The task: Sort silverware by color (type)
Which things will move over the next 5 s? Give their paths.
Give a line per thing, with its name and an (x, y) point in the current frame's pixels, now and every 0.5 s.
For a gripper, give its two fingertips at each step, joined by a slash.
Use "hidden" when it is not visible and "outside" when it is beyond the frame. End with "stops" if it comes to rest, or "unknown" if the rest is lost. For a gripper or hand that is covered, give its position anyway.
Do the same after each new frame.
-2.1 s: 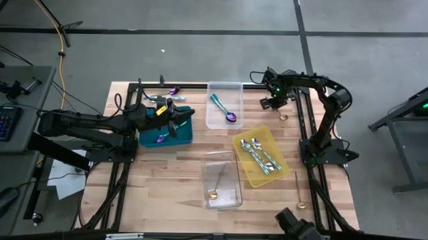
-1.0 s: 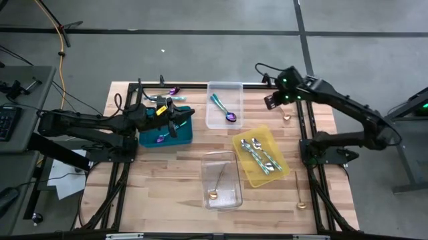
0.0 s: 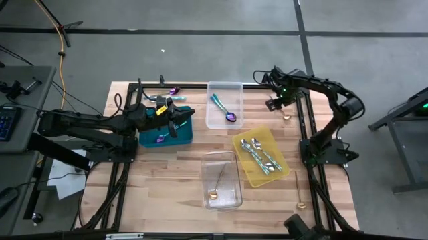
long gold spoon: (279, 108) (279, 108) (279, 108) (279, 108) (279, 108) (279, 108) (279, 108) (279, 109) (277, 111) (275, 115) (275, 116)
robot's right gripper: (278, 109)/(284, 107) (279, 110)/(286, 107) (282, 115)/(288, 111) (281, 119)/(286, 115) (280, 121)/(285, 117) (274, 113)/(282, 112) (278, 104)/(285, 105) (282, 107)/(287, 107) (278, 113)/(283, 112) (279, 111)/(283, 110) (277, 118)/(281, 117)

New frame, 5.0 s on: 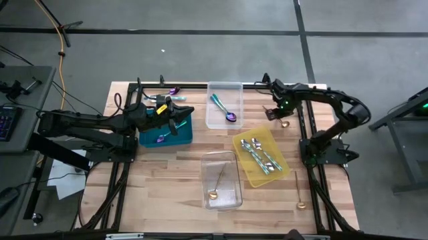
long gold spoon: (275, 116) (275, 117) (271, 114) (266, 110) (256, 109) (251, 111) (249, 113) (243, 130) (233, 162) (226, 178) (225, 185)
robot's right gripper: (277, 118)/(281, 117) (275, 123)/(279, 122) (279, 125)/(279, 125) (276, 119)/(277, 119) (256, 115)/(256, 115) (249, 118)/(249, 118) (249, 117)/(249, 117) (240, 138)/(240, 138) (234, 168)/(234, 168) (224, 169)/(224, 169) (227, 176)/(227, 176)

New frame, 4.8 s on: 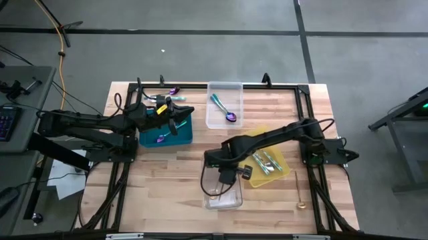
robot's left gripper: (194, 108)/(194, 108) (194, 108)/(194, 108) (194, 108)/(194, 108) (194, 108)/(194, 108) (192, 107)/(192, 107) (189, 105)/(189, 105) (189, 105)/(189, 105) (189, 105)/(189, 105) (189, 105)/(189, 105) (188, 101)/(188, 101) (177, 84)/(181, 85)
robot's right gripper: (226, 175)/(226, 175) (228, 178)/(227, 177) (227, 178)/(226, 178) (227, 177)/(222, 174) (241, 151)/(238, 148) (255, 148)/(254, 147) (240, 126)/(240, 125) stops

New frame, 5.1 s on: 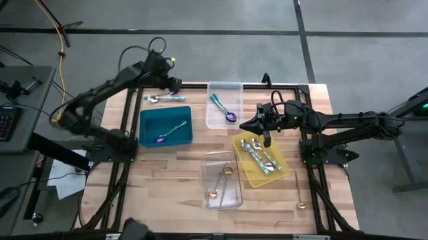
silver spoon with green patterned handle: (165, 99) (165, 99) (165, 99) (166, 99) (168, 93) (185, 87) (197, 103) (209, 118) (218, 126) stops
robot's left gripper: (173, 85)/(178, 86) (168, 94)/(173, 97) (162, 98)/(167, 102) (163, 100)/(165, 102) (166, 95)/(167, 96) (183, 89)/(183, 90) (200, 108)/(200, 108) (209, 122)/(209, 122) (219, 129)/(219, 129) stops
robot's right gripper: (239, 127)/(239, 127) (239, 125)/(239, 125) (239, 123)/(239, 123) (239, 123)/(239, 123) (239, 124)/(239, 124) (239, 124)/(239, 124) (239, 124)/(239, 124) (236, 123)/(236, 122) (221, 121)/(221, 114) (217, 123)/(217, 116) (217, 120)/(217, 119)

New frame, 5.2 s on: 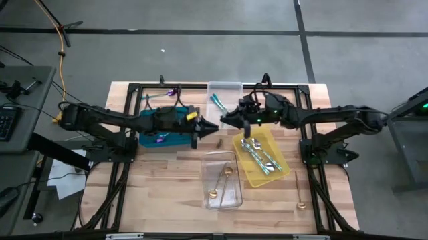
silver spoon with green patterned handle: (221, 129) (259, 130) (267, 131) (264, 148) (263, 155) stops
robot's left gripper: (219, 127)/(219, 129) (197, 111)/(198, 113) (190, 103)/(191, 106) (190, 103)/(191, 106) (190, 103)/(191, 106) (190, 103)/(191, 106) (190, 103)/(191, 106) (190, 104)/(191, 107) (190, 104)/(191, 107) (190, 104)/(191, 107) (186, 86)/(189, 87)
robot's right gripper: (220, 120)/(220, 119) (254, 124)/(255, 123) (262, 124)/(263, 123) (253, 144)/(254, 143) (252, 150)/(253, 149) (252, 154)/(255, 150) (250, 149)/(253, 143) (261, 142)/(265, 137) (249, 121)/(250, 116) (249, 120)/(250, 114) (250, 114)/(251, 109)

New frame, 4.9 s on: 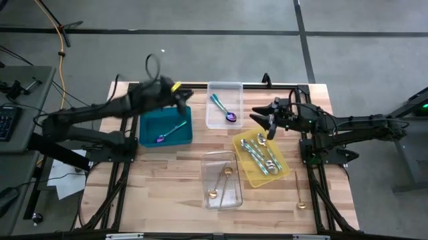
iridescent purple spoon: (160, 95) (160, 95) (160, 95) (162, 95) (164, 95) (165, 95) hidden (205, 115) (211, 123) (215, 128) (217, 129)
robot's left gripper: (191, 91)/(193, 93) (173, 86)/(178, 89) (174, 91)/(180, 95) (173, 91)/(179, 95) (176, 93)/(176, 93) (180, 82)/(180, 82) (191, 80)/(191, 80) (200, 107)/(200, 107) (208, 115)/(208, 115) (212, 121)/(212, 121) (212, 120)/(212, 120)
robot's right gripper: (250, 115)/(251, 109) (250, 114)/(251, 109) (250, 114)/(251, 110) (250, 114)/(251, 110) (250, 114)/(251, 110) (249, 115)/(251, 111) (249, 122)/(249, 118) (248, 127)/(247, 123) (230, 136)/(230, 129) (214, 137)/(214, 130) (217, 134)/(217, 133)

